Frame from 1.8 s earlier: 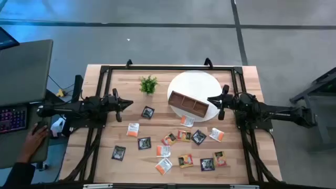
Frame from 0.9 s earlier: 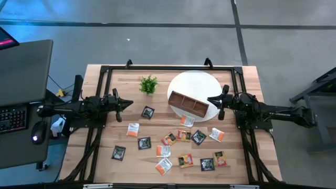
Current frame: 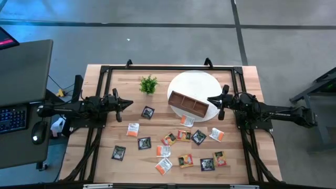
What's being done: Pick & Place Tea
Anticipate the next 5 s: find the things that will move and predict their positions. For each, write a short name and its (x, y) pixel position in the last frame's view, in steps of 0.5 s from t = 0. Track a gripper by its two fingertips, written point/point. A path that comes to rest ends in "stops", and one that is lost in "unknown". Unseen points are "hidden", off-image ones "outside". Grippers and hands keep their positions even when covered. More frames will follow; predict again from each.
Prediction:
white and orange tea packet: (216, 134) (216, 134) (216, 134) (216, 134) (216, 134) (216, 134) (216, 134) (216, 134) (215, 134) (207, 125) (200, 113)
robot's left gripper: (133, 102)/(133, 102) (133, 102)/(133, 102) (133, 102)/(133, 102) (133, 102)/(133, 102) (133, 101)/(133, 102) (132, 100)/(132, 100) (132, 97)/(133, 101) (130, 94)/(132, 100) stops
robot's right gripper: (207, 100)/(207, 99) (207, 100)/(207, 99) (207, 100)/(207, 99) (207, 98)/(207, 97) (207, 97)/(208, 96) (204, 103)/(204, 97) (206, 127)/(205, 121) (213, 135)/(210, 130) (211, 133)/(210, 131) (195, 114)/(195, 114) (198, 98)/(198, 98)

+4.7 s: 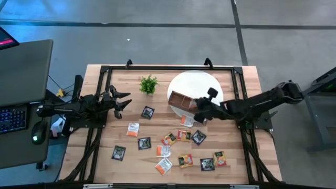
white and orange tea packet: (203, 120) (198, 109) (193, 98) (191, 98) (189, 100) stops
white and orange tea packet: (187, 121) (187, 121) (187, 121) (187, 121) (187, 121) (187, 121) (187, 121) (187, 121) (185, 122) (187, 121) (184, 109)
robot's right gripper: (194, 100)/(194, 100) (201, 99)/(201, 99) (194, 93)/(194, 93) (189, 93)/(189, 93) (188, 98)/(189, 95) (185, 115)/(187, 112) (190, 125)/(193, 124) (192, 122)/(196, 121) (191, 120)/(193, 120) (192, 119)/(192, 119) (188, 103)/(188, 103)

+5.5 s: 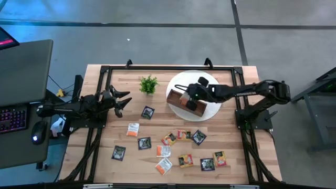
white and orange tea packet: (133, 129) (133, 129) (133, 129) (133, 129) (133, 129) (133, 129) (133, 129) (142, 120) (155, 108) (161, 102) (161, 101)
robot's left gripper: (130, 92)/(132, 98) (129, 92)/(131, 97) (130, 93)/(132, 98) (131, 107)/(132, 112) (130, 116)/(131, 122) (129, 120)/(130, 126) (130, 121)/(130, 125) (136, 123)/(136, 123) (153, 103)/(153, 104) (160, 97)/(160, 97) (159, 98)/(160, 98)
robot's right gripper: (188, 92)/(188, 92) (190, 94)/(190, 94) (186, 96)/(187, 93) (175, 98)/(176, 94) (175, 99)/(176, 95) (175, 99)/(176, 95) (175, 99)/(176, 95) (175, 99)/(176, 95) (174, 99)/(175, 95) (166, 103)/(166, 99) (165, 104)/(166, 100)

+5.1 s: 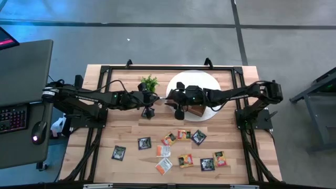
white and orange tea packet: (161, 101) (162, 101) (163, 101) (164, 100) (169, 99) (178, 99) (186, 98) stops
robot's left gripper: (160, 98)/(160, 98) (161, 98)/(161, 99) (162, 98)/(162, 99) (162, 97)/(162, 98) (159, 98)/(160, 100) (157, 92)/(159, 97) (157, 92)/(159, 97) (156, 91)/(159, 96) (160, 116)/(159, 121) (158, 140)/(157, 145) (161, 143)/(161, 148)
robot's right gripper: (165, 103)/(165, 99) (166, 102)/(167, 98) (166, 102)/(166, 98) (166, 101)/(166, 100) (170, 104)/(171, 103) (193, 101)/(193, 101) (190, 101)/(190, 101) (189, 103)/(190, 100) (179, 109)/(180, 105) (176, 131)/(177, 127) (175, 135)/(175, 130)

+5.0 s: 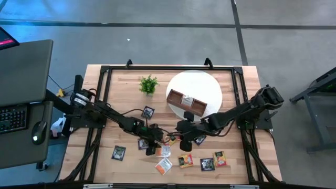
white and orange tea packet: (163, 151) (164, 150) (165, 150) (166, 151) (166, 151) hidden hidden hidden hidden (188, 105) hidden
robot's left gripper: (161, 143)/(161, 148) (162, 145)/(162, 148) (161, 146)/(161, 146) (162, 145)/(162, 145) (162, 145)/(162, 146) (162, 145)/(162, 145) (163, 144)/(163, 144) (164, 142)/(164, 142) (166, 137)/(166, 137) stops
robot's right gripper: (175, 135)/(175, 130) (175, 137)/(176, 132) (175, 136)/(176, 131) (173, 141)/(174, 137) (169, 149)/(170, 145) (169, 150)/(170, 147) (174, 145)/(174, 145) (184, 107)/(184, 107) (187, 96)/(187, 96) (186, 99)/(186, 98) (183, 103)/(182, 98)

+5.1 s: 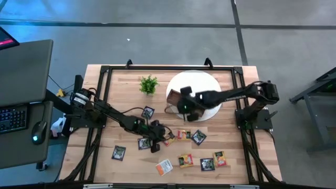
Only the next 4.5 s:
white and orange tea packet: (164, 167) (164, 167) (164, 167) (165, 164) (168, 149) (172, 134) (176, 122) (180, 115) (184, 107) (187, 103)
robot's left gripper: (165, 140)/(165, 141) (165, 154)/(163, 158) (166, 156)/(166, 161) (167, 157)/(166, 161) (165, 159)/(165, 159) (171, 142)/(171, 142) (183, 109)/(183, 109) (186, 97)/(186, 97) (185, 96)/(186, 97) (185, 91)/(187, 96)
robot's right gripper: (182, 108)/(181, 103) (179, 135)/(178, 128) (177, 142)/(176, 134) (177, 142)/(176, 134) (177, 141)/(177, 134) (178, 139)/(178, 132) (190, 115)/(193, 109) (194, 108)/(197, 101) (193, 110)/(195, 103) (192, 114)/(193, 108)

